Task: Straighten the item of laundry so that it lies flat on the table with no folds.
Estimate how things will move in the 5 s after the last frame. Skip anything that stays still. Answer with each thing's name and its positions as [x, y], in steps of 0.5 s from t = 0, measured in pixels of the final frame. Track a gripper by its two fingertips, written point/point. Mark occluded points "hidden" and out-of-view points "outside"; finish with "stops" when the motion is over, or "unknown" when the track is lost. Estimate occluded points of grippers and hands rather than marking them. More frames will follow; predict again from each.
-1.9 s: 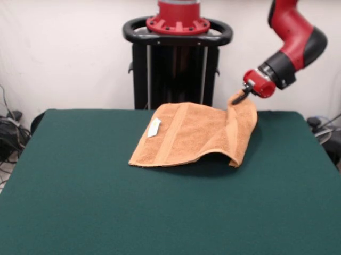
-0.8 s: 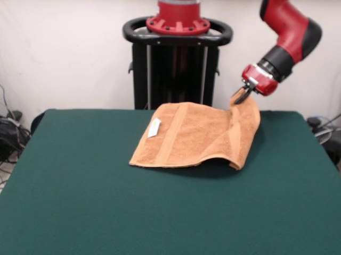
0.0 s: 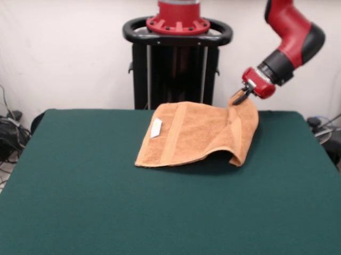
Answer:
orange towel: [198, 133] [206, 133] [209, 133] [211, 133] stops
gripper: [231, 102]/[231, 102] [242, 102]/[242, 102] [249, 106]/[249, 106] [249, 106]/[249, 106] [250, 106]/[250, 106] [251, 106]/[246, 98] [268, 110]/[261, 102] [298, 123]/[286, 116] [288, 124]/[275, 117] [287, 128]/[273, 122] [257, 125]/[243, 120]

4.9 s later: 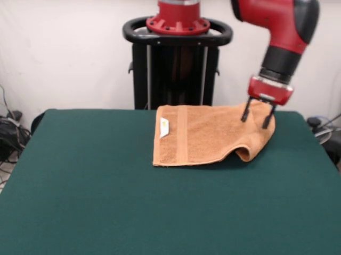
gripper: [259, 125]/[244, 120] [236, 117]/[222, 114] [221, 116]/[208, 114] [213, 116]/[200, 116] [206, 127]/[193, 128] [202, 135]/[189, 137] [200, 136]/[187, 138] [189, 146]/[175, 148] [182, 159]/[169, 160] [181, 159]/[168, 162] [175, 159]/[164, 163]

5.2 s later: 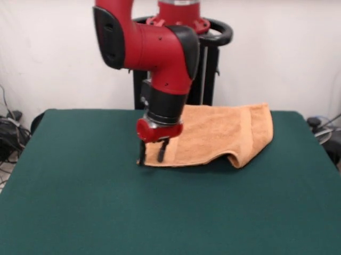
gripper: [164, 159]/[152, 163] [132, 156]/[121, 160] [129, 154]/[119, 157] [136, 134]/[124, 137] [151, 123]/[138, 125] [175, 140]/[162, 143] [176, 141]/[164, 143] [178, 142]/[178, 142] stops

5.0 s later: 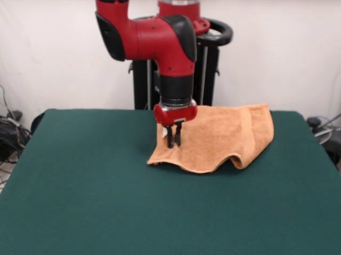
orange towel: [211, 137] [197, 141] [187, 145] [183, 147] [181, 148] [166, 155] [143, 164] [123, 171] [116, 172] stops
gripper: [177, 144]/[177, 144] [160, 148]/[160, 148] [145, 158]/[145, 158] [145, 158]/[145, 158] [143, 158]/[143, 158] [130, 164]/[130, 164] [102, 168]/[102, 168] [72, 175]/[72, 175] [72, 179]/[71, 180] [87, 172]/[71, 178] [130, 146]/[117, 152]

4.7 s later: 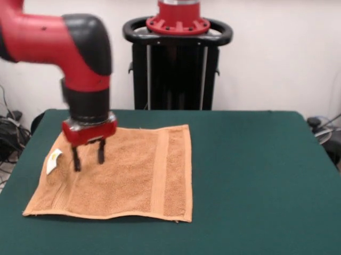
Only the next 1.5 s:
gripper: [101, 162]/[86, 168] [148, 138]/[135, 142] [177, 137]/[164, 141] [194, 123]/[182, 126]

